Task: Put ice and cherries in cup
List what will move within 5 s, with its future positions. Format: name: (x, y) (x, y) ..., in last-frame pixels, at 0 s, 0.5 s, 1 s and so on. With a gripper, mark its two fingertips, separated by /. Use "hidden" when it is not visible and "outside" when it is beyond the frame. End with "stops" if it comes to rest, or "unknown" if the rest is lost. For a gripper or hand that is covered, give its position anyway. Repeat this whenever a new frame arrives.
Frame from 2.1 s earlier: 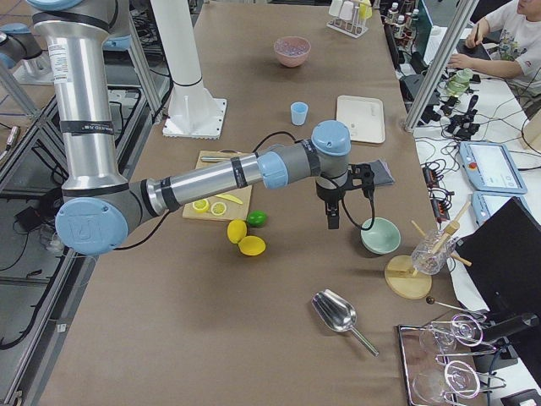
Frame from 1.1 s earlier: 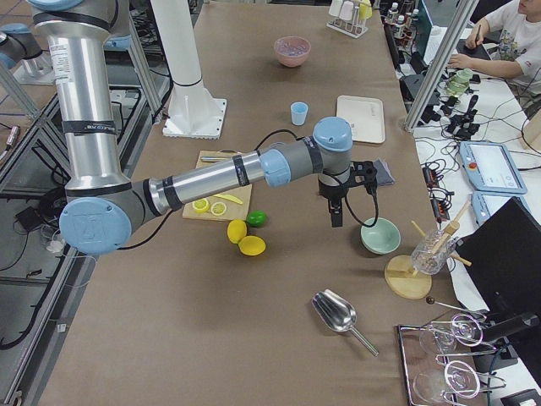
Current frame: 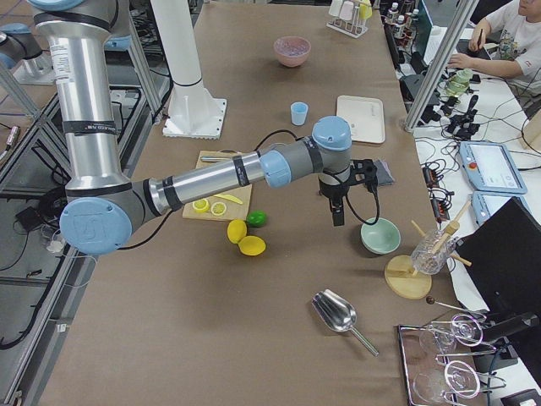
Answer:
clear ice cube: (288, 52) (288, 52) (288, 52) (288, 52) (288, 52) (288, 52) (288, 52) (288, 52) (292, 49) (306, 36) (309, 43)
robot's left gripper: outside/(332, 0) (329, 2)/(328, 7) (316, 23)/(310, 29) (304, 43)/(295, 49) (299, 45)/(289, 50) (297, 47)/(287, 52) (295, 50)/(284, 56) (291, 55)/(284, 59) (291, 53)/(287, 55) (303, 38)/(299, 40) (323, 38)/(318, 40)
robot's right gripper: (334, 199)/(338, 224) (335, 195)/(339, 220) (335, 196)/(340, 221) (336, 200)/(340, 225) (333, 207)/(335, 234) (332, 210)/(333, 237) (332, 213)/(333, 240) (333, 211)/(333, 240) (333, 212)/(333, 241) (330, 215)/(330, 244) (324, 216)/(324, 244)

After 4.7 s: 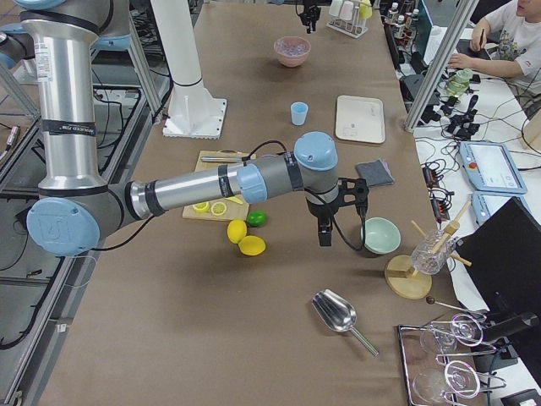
clear ice cube: (311, 31) (308, 51) (304, 71) (303, 82) (303, 91) (303, 100) hidden hidden hidden hidden hidden
robot's left gripper: (312, 34)/(308, 36) (323, 43)/(319, 45) (310, 71)/(306, 73) (301, 95)/(297, 97) (300, 102)/(295, 104) (304, 104)/(299, 106) (305, 106)/(300, 109) (306, 99)/(295, 104) (314, 80)/(303, 84) (318, 62)/(306, 66) (318, 46)/(305, 51)

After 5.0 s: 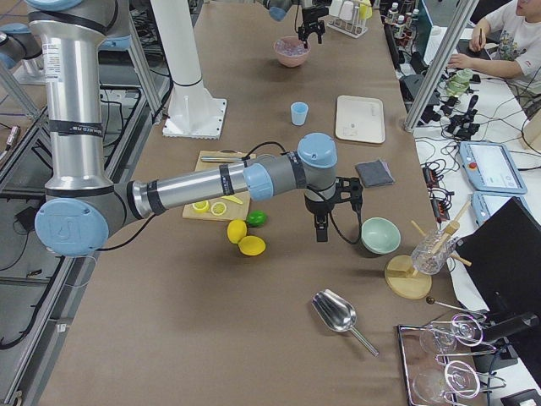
robot's left gripper: (318, 47)/(305, 51) (314, 33)/(301, 38) (311, 31)/(298, 36) (311, 31)/(299, 36) (311, 33)/(298, 38) (308, 40)/(295, 43) (306, 44)/(292, 47) (303, 46)/(290, 50) (303, 48)/(289, 51) (298, 51)/(292, 52) (295, 50)/(295, 50)

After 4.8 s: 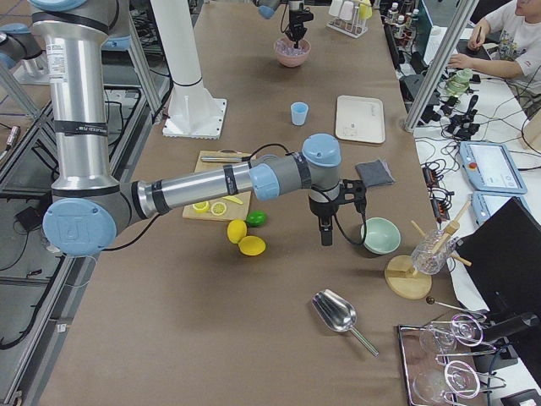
clear ice cube: (294, 51) (294, 51) (294, 51) (294, 51) (294, 51) (294, 51) (294, 51) (294, 51) (293, 49) (297, 47) (302, 43)

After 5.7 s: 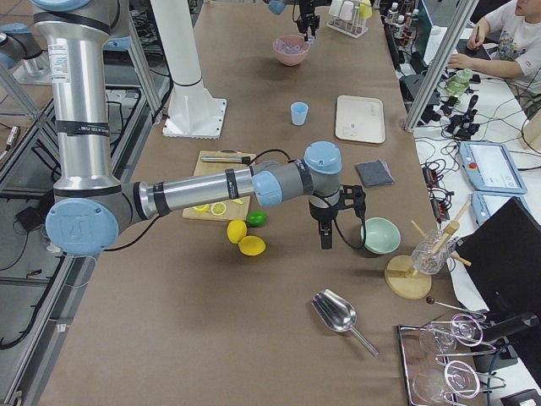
clear ice cube: (310, 39) (310, 55) (310, 72) (304, 88) (298, 103) (299, 101) (300, 99) (302, 101) hidden hidden hidden
robot's left gripper: (312, 42)/(305, 44) (319, 49)/(313, 50) (312, 75)/(306, 76) (298, 99)/(293, 101) (300, 106)/(295, 108) (301, 102)/(296, 105) (301, 101)/(296, 104) (302, 103)/(297, 106) (303, 103)/(298, 107) (303, 100)/(296, 105) (315, 84)/(307, 89)
robot's right gripper: (324, 223)/(327, 248) (325, 219)/(328, 244) (326, 218)/(329, 243) (326, 220)/(330, 245) (327, 219)/(331, 243) (329, 217)/(333, 242) (329, 217)/(332, 241) (328, 217)/(332, 242) (328, 217)/(332, 242) (329, 216)/(333, 240) (334, 208)/(339, 232)

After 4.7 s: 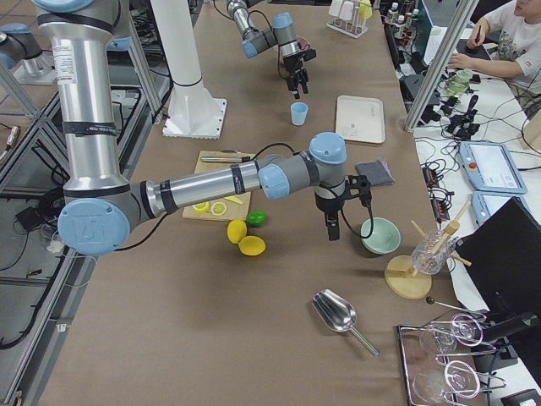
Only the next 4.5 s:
robot's left gripper: (306, 96)/(298, 101) (323, 72)/(315, 78) (336, 33)/(331, 37) (335, 5)/(331, 9) (332, 3)/(328, 7) outside/(328, 2) outside/(329, 0) outside stops
robot's right gripper: (330, 214)/(334, 239) (335, 203)/(341, 226) (341, 179)/(348, 200) (343, 156)/(350, 175) (335, 148)/(341, 167) (324, 157)/(330, 174) (319, 175)/(325, 190) (320, 185)/(326, 200) (324, 179)/(330, 194) (322, 182)/(327, 196)

